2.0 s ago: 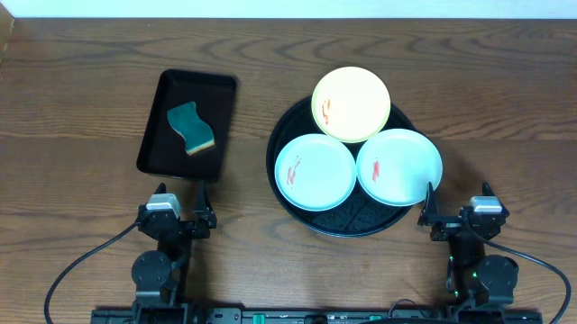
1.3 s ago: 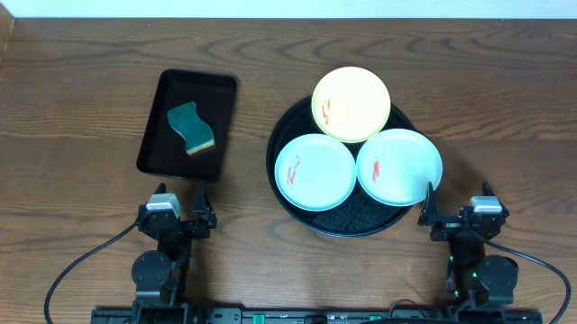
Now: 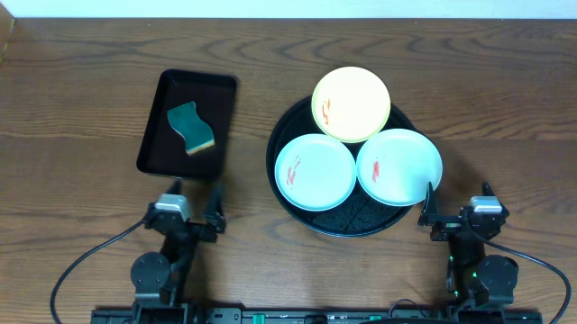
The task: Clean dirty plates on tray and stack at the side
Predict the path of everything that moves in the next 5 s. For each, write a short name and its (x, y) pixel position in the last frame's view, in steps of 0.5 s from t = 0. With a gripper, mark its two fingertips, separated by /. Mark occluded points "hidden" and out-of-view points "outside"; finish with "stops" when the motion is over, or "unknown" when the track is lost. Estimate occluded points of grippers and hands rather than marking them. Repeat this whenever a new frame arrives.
green and yellow sponge: (191, 128) (191, 128) (191, 128) (191, 128) (191, 128) (191, 128) (191, 127) (190, 124) (189, 122) (173, 90) (187, 108)
robot's left gripper: (182, 181)/(217, 185) (220, 182)/(251, 203) (193, 154)/(232, 174) (206, 129)/(239, 132) (168, 112)/(203, 100) (154, 107)/(183, 87) (173, 136)/(198, 118) (185, 135)/(199, 126) (188, 129)/(192, 126) (163, 83)/(168, 79) (181, 105)/(186, 103)

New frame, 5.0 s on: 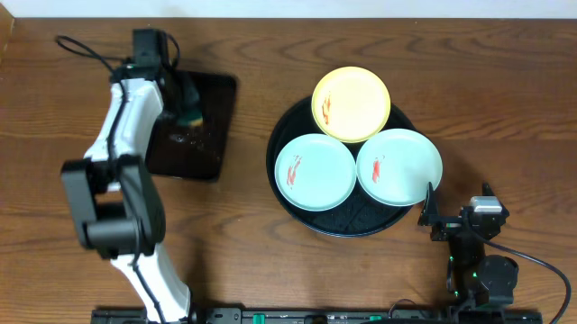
green and yellow sponge: (187, 108) (182, 102) (183, 96) (169, 57) (177, 82) (167, 65) (186, 87) (220, 94) (290, 147) (318, 173) (317, 174)
robot's left gripper: (181, 105)/(186, 103) (174, 93)/(179, 91) (181, 102)/(186, 100) (156, 36)/(162, 35) (180, 86)/(185, 84) (180, 107)/(185, 105) (145, 49)/(151, 47) (236, 92)/(241, 89) (309, 151)/(314, 149) (318, 166)/(323, 165) (310, 167)/(326, 164)

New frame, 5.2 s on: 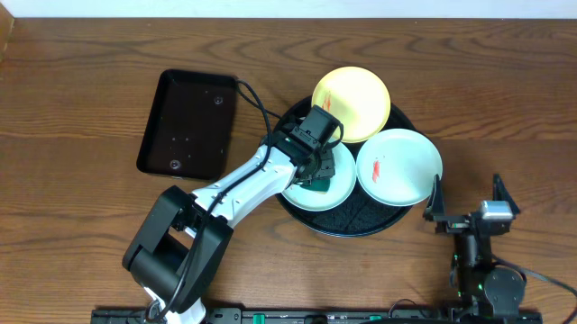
robot's right gripper: (439, 175)/(495, 174) (432, 163)/(492, 151) (386, 112)/(422, 92) (358, 131)/(373, 128) (347, 152)/(359, 149) (339, 154)/(352, 149) (344, 157)/(352, 154) (347, 157)/(347, 157) stops

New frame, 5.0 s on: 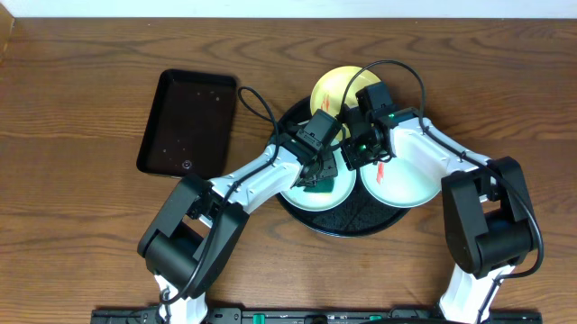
green and yellow sponge: (318, 176) (317, 176) (318, 176) (319, 176) (319, 176) (311, 176) (302, 162) (304, 146) (312, 162) (305, 160) (298, 159)
light blue plate: (402, 169) (402, 169) (402, 169) (402, 169) (402, 169) (401, 174) (398, 180) (399, 176) stops
robot's left gripper: (310, 171)/(328, 167) (308, 169)/(330, 165) (307, 167)/(333, 163) (310, 166)/(328, 163) (315, 167)/(318, 167) (298, 168)/(301, 168) (275, 156)/(278, 156) (295, 137)/(298, 136) (307, 156)/(310, 155) (296, 164)/(300, 163) (280, 162)/(283, 161)

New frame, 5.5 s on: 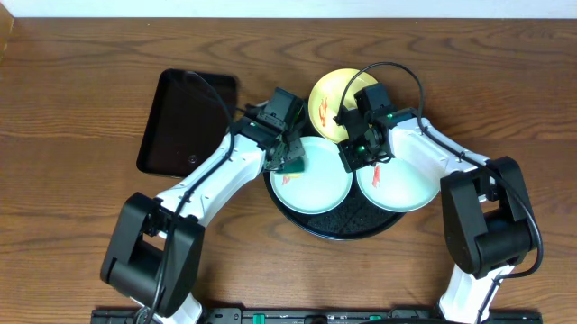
green and yellow sponge: (291, 157) (303, 166) (301, 168) (289, 163) (252, 144) (289, 144) (296, 164) (266, 153) (236, 147) (225, 148) (219, 151)
light blue plate: (311, 176) (311, 176) (311, 175) (309, 175) (310, 176) (310, 176) (310, 176) (309, 176) (316, 154) (317, 132) (316, 112)
light blue plate: (399, 174) (399, 174) (399, 174) (397, 177) (395, 183) stops
robot's left gripper: (284, 151)/(287, 150) (297, 166)/(300, 165) (292, 170)/(295, 169) (279, 165)/(282, 163) (239, 137)/(242, 136) (286, 145)/(289, 144) (291, 167)/(294, 166) (244, 156)/(248, 155) (223, 143)/(226, 142) (198, 150)/(201, 148) (199, 151)/(202, 149)
robot's right gripper: (345, 160)/(345, 160) (345, 160)/(345, 160) (345, 160)/(345, 160) (343, 160)/(343, 160) (344, 160)/(344, 160) (344, 160)/(344, 160) (344, 160)/(344, 160) (344, 161)/(344, 161) (350, 140)/(350, 140) (374, 97)/(374, 97) (346, 87)/(346, 87)

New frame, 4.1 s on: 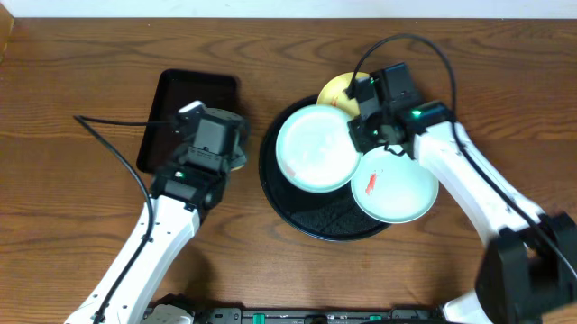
green and yellow sponge: (230, 146) (224, 149) (217, 151) (220, 152) (225, 151) (244, 148) (279, 152) (290, 160) (275, 151) (276, 145) (287, 160)
light blue plate: (318, 148) (317, 128) (316, 108) (318, 124) (318, 143) (308, 164) (306, 169) stops
robot's left gripper: (212, 145)/(216, 143) (199, 150)/(202, 148) (198, 151)/(202, 149) (198, 151)/(202, 149) (209, 152)/(212, 150) (232, 144)/(235, 143) (275, 150)/(278, 149) (284, 160)/(287, 159) (260, 150)/(263, 149) (261, 134)/(265, 133) (283, 162)/(286, 161)
robot's right gripper: (356, 127)/(356, 127) (366, 95)/(366, 95) (346, 88)/(346, 88) (348, 90)/(348, 90) (355, 116)/(355, 116) (339, 146)/(339, 146) (338, 153)/(338, 153) stops

